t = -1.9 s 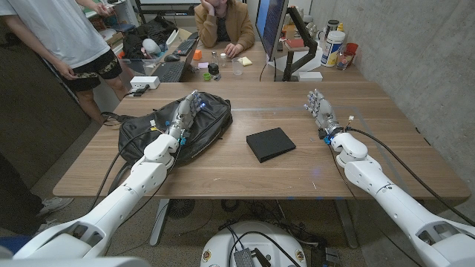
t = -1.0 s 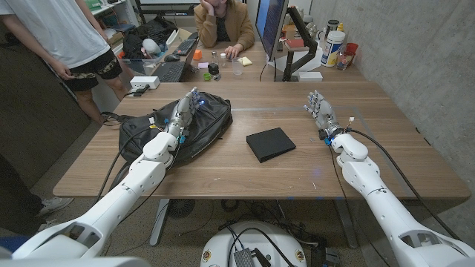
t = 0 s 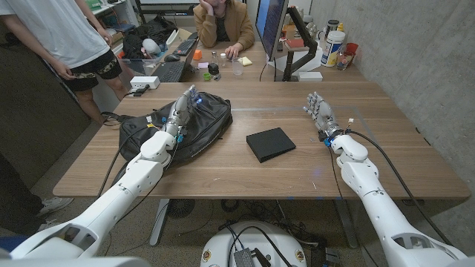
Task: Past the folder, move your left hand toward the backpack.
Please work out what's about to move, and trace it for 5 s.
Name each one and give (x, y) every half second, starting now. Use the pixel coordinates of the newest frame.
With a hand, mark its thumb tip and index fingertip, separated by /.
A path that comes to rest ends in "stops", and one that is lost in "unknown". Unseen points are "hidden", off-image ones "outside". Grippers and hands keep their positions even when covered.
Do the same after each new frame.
left robot hand: (190, 91)/(194, 85) (189, 89)/(192, 84) (188, 87)/(191, 82) (188, 85)/(191, 79) (188, 83)/(191, 78) (187, 82)/(191, 76) (186, 80)/(190, 75) (186, 79)/(189, 74) (186, 78)/(189, 73) stops

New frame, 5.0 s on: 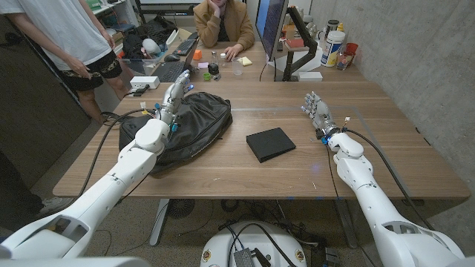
left robot hand: (186, 76)/(189, 70) (186, 74)/(187, 69) (186, 73)/(185, 68) (186, 72)/(184, 67) (186, 72)/(183, 65) stops

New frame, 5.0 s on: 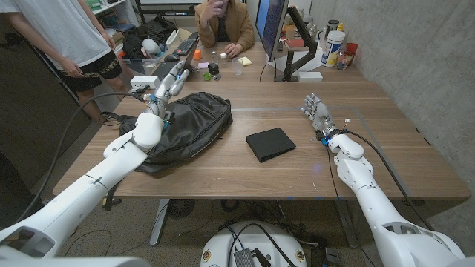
left robot hand: (188, 70)/(183, 62) (188, 71)/(183, 62) (188, 72)/(183, 62) (187, 73)/(183, 62) (187, 73)/(183, 62) (187, 75)/(182, 64) (186, 77)/(181, 65) (185, 79)/(180, 67) (184, 81)/(179, 70) stops

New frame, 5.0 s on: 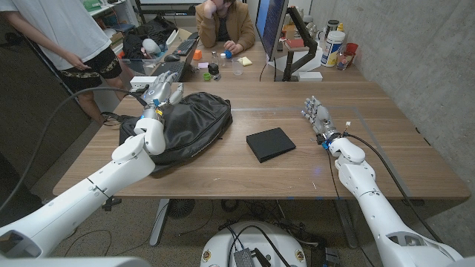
left robot hand: (183, 83)/(177, 73) (182, 85)/(177, 74) (183, 85)/(177, 76) (183, 87)/(176, 77) (182, 88)/(176, 78) (181, 90)/(175, 79) (180, 90)/(175, 81) (180, 93)/(176, 83) (180, 93)/(176, 85) stops

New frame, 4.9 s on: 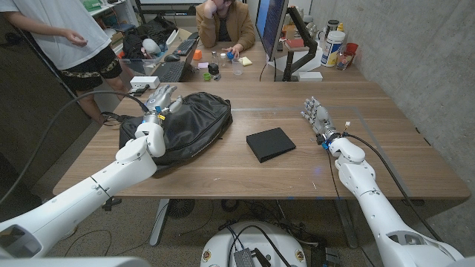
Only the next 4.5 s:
left robot hand: (181, 96)/(177, 88) (181, 98)/(177, 89) (180, 99)/(177, 90) (180, 100)/(177, 91) (180, 102)/(177, 92) (180, 103)/(176, 93) (180, 104)/(176, 95) stops

